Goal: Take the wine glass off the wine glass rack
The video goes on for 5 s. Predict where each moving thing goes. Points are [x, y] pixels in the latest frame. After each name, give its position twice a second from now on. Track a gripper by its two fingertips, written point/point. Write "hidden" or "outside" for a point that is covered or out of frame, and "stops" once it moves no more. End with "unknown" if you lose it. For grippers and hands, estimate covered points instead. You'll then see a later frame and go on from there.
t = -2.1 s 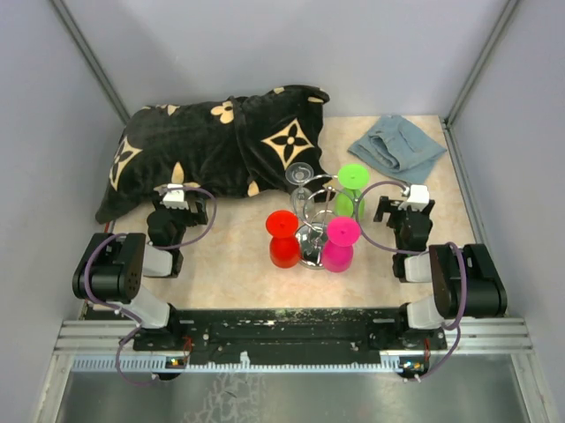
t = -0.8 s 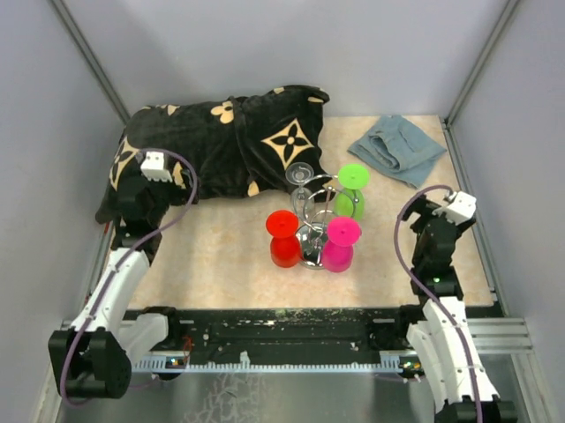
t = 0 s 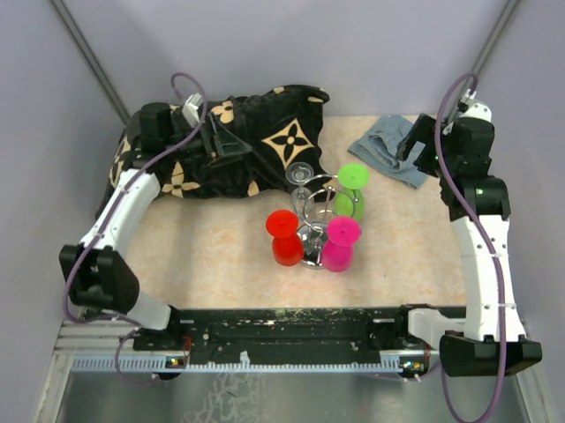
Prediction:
robot's left gripper: [242, 157]/[251, 149] [280, 175]/[286, 164] [287, 172]/[292, 161] [293, 172]/[296, 165] [294, 172]/[295, 167] [294, 172]/[295, 170] [293, 172]/[293, 172] [292, 171]/[292, 171] [291, 170]/[291, 170] stops
robot's right gripper: [402, 144]/[436, 158] [398, 148]/[432, 163] [398, 149]/[431, 163] [394, 152]/[427, 165] [393, 151]/[426, 164] [393, 152]/[425, 166] [391, 151]/[423, 164] [390, 152]/[422, 165] stops

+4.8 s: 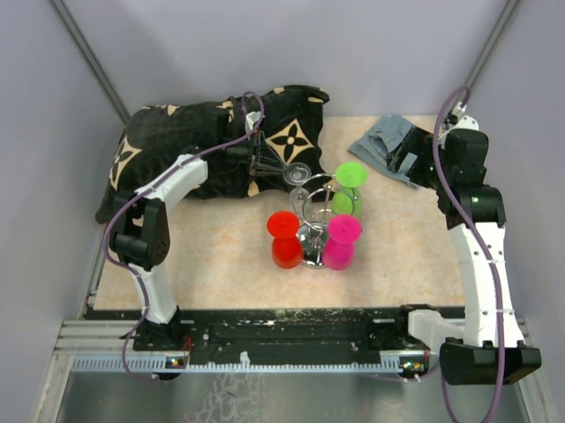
clear wine glass: [299, 193] [299, 193] [300, 193] [300, 191] [299, 188] [298, 186] [293, 178] [295, 168] [296, 154] [298, 143] [304, 133]
robot's left gripper: [287, 170]/[287, 169] [287, 171]/[287, 169] [289, 172]/[289, 171] [291, 174]/[291, 173] [291, 173]/[291, 173] [290, 170]/[290, 170] [285, 164]/[285, 164] [284, 153]/[284, 153] [285, 124]/[285, 124] [283, 133]/[283, 133] [286, 130]/[286, 130]
robot's right gripper: [389, 156]/[420, 169] [389, 156]/[420, 169] [388, 157]/[420, 171] [389, 157]/[420, 171] [389, 160]/[420, 173] [389, 160]/[421, 173] [389, 160]/[421, 173] [389, 160]/[421, 173] [386, 152]/[418, 165] [385, 151]/[417, 163] [378, 137]/[408, 149]

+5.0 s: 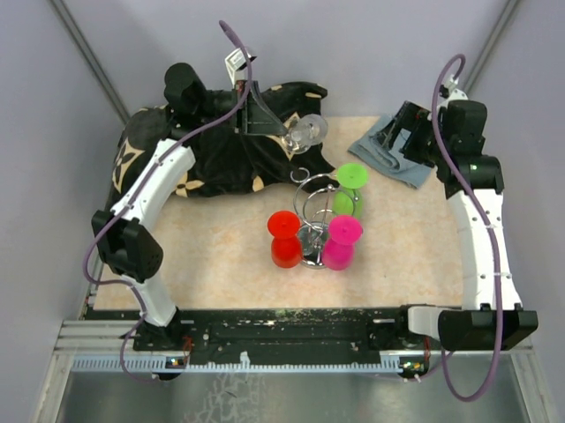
clear wine glass: [305, 133] [305, 96] [292, 120] [288, 116] [297, 133] [304, 142] [307, 145] [308, 151] [307, 151] [307, 146] [307, 139]
robot's left gripper: [286, 130]/[286, 130] [298, 123]/[298, 123] [282, 161]/[282, 161] [272, 161]/[272, 161] [275, 173]/[275, 173] [279, 183]/[279, 183] [281, 183]/[281, 183] [279, 188]/[279, 188] [276, 187]/[276, 187] [278, 179]/[278, 179] [279, 174]/[279, 174]
robot's right gripper: [377, 135]/[407, 147] [375, 116]/[404, 128] [358, 103]/[382, 114] [338, 95]/[357, 104] [329, 91]/[347, 99] [310, 103]/[327, 108] [307, 110]/[322, 114] [302, 125]/[310, 126] [308, 129]/[309, 130] [307, 126]/[307, 126] [306, 122]/[307, 122]

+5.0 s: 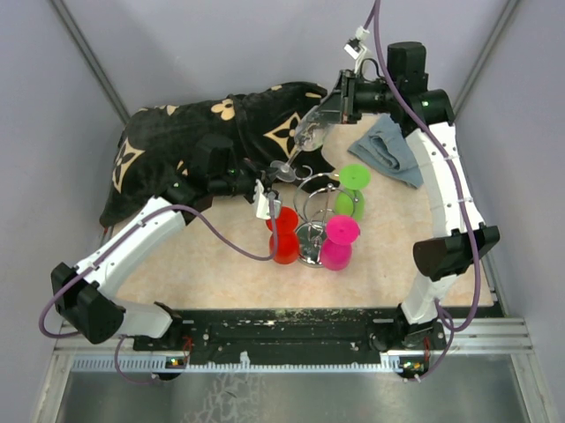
clear wine glass: [307, 138] [315, 128] [322, 118] [342, 113] [366, 110] [394, 118] [432, 147] [445, 198] [444, 213] [447, 208] [448, 205]
robot's left gripper: [279, 173]/[279, 173] [283, 154]/[283, 154] [280, 121]/[284, 150] [272, 104]/[283, 140] [219, 55]/[248, 78] [217, 101]/[241, 109] [207, 110]/[231, 118] [203, 114]/[227, 123] [202, 124]/[226, 132] [203, 130]/[227, 137] [204, 131]/[227, 138]
robot's right gripper: [307, 120]/[307, 120] [324, 100]/[325, 100] [329, 97]/[329, 97] [355, 90]/[356, 91] [385, 83]/[385, 83] [412, 93]/[413, 94] [448, 126]/[449, 127] [450, 179]/[451, 179] [447, 195]/[448, 196] [448, 190]/[450, 191] [437, 179]/[454, 186]

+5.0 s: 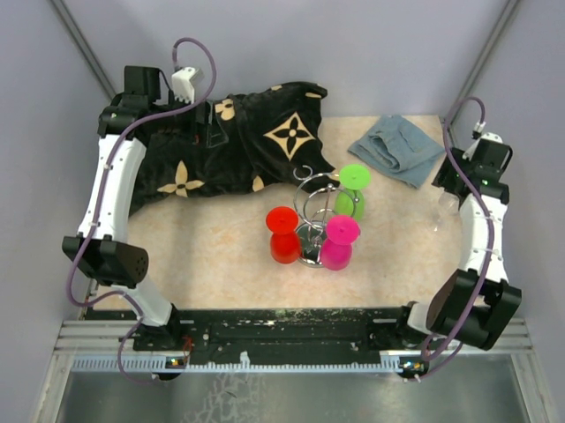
robot's left gripper: [204, 131]/[227, 139] [208, 147]/[230, 153] [236, 188]/[243, 183] [260, 214]/[264, 206] [264, 224]/[267, 216] [267, 226]/[270, 220] [269, 226]/[270, 223] [268, 232]/[271, 227] [269, 230]/[272, 225] [271, 225]/[273, 222] [273, 222]/[273, 222]
robot's right gripper: [437, 179]/[455, 185] [443, 162]/[468, 173] [439, 155]/[462, 168] [434, 158]/[458, 170] stops

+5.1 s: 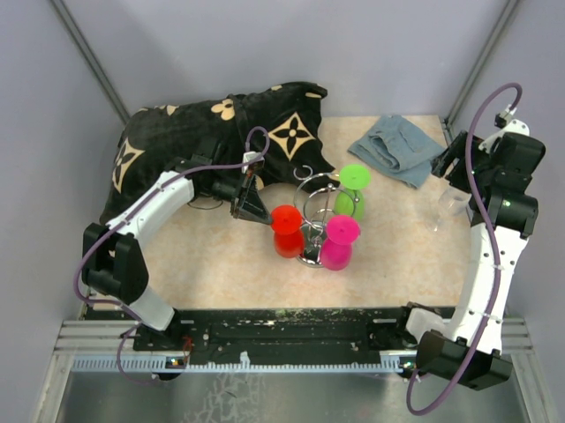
red wine glass: [288, 231] [276, 226] [260, 172] [260, 129] [277, 121] [289, 154] [298, 182] [304, 187] [353, 112] [458, 98] [442, 145]
robot's left gripper: [273, 222]/[273, 222] [260, 214]/[260, 214] [246, 191]/[246, 191] [258, 138]/[258, 138] [262, 149]/[262, 149] [264, 199]/[264, 199] [263, 213]/[263, 213] [261, 207]/[261, 207] [260, 139]/[269, 173] [259, 124]/[279, 149] [257, 133]/[277, 156]
robot's right gripper: [434, 161]/[458, 172] [433, 163]/[456, 174] [431, 161]/[453, 171] [420, 99]/[438, 108] [350, 81]/[362, 86] [321, 94]/[330, 100] [291, 153]/[301, 154] [300, 174]/[304, 173] [320, 132]/[320, 132] [475, 94]/[476, 95] [427, 127]/[428, 127]

